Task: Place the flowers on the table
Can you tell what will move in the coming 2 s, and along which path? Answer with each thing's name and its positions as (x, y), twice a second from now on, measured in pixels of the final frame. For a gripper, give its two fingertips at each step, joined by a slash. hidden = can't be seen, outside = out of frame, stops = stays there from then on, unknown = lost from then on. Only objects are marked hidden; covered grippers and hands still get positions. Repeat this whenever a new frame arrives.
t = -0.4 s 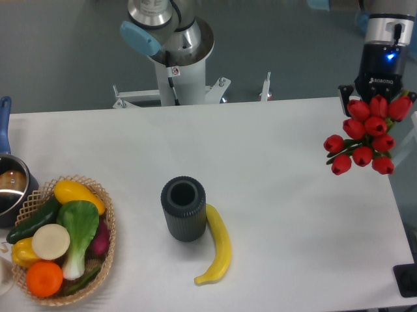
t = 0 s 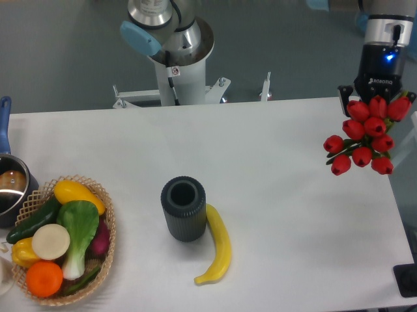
red tulip bouquet: (367, 134) (363, 138) (329, 172) (298, 211) (283, 231)
gripper: (377, 141)/(356, 139) (378, 138)/(357, 137) (351, 159)/(330, 157) (316, 203)/(297, 199) (305, 215)/(285, 210)

